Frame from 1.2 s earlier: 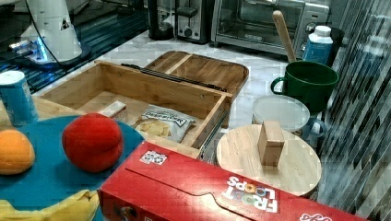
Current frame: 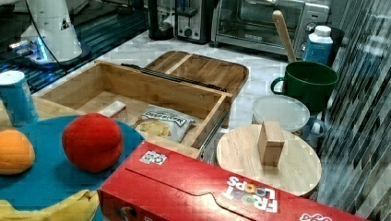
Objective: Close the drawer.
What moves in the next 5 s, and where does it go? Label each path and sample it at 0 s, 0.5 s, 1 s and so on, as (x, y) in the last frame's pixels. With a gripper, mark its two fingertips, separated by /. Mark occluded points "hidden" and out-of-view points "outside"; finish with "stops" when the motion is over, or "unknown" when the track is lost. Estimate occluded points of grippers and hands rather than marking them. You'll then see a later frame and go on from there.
wooden drawer with black handle: (139, 110) (139, 110) (139, 110) (139, 110) (139, 110) (126, 121) (110, 136) (91, 155) (84, 162) (82, 164) (82, 164)
bag of potato chips: (162, 125) (162, 125) (162, 125) (162, 125) (162, 125) (153, 133) hidden hidden hidden hidden hidden
small white and red box: (111, 114) (111, 114) (111, 114) (111, 114) (111, 114) (101, 121) hidden hidden hidden hidden hidden
black robot gripper: outside outside (200, 37)/(203, 35) (188, 59)/(191, 57) (176, 80)/(178, 78) (166, 89)/(168, 87) (152, 102)/(155, 100) (137, 118)/(139, 116) (130, 124)/(132, 121) (126, 126)/(129, 124) (126, 126)/(129, 124)

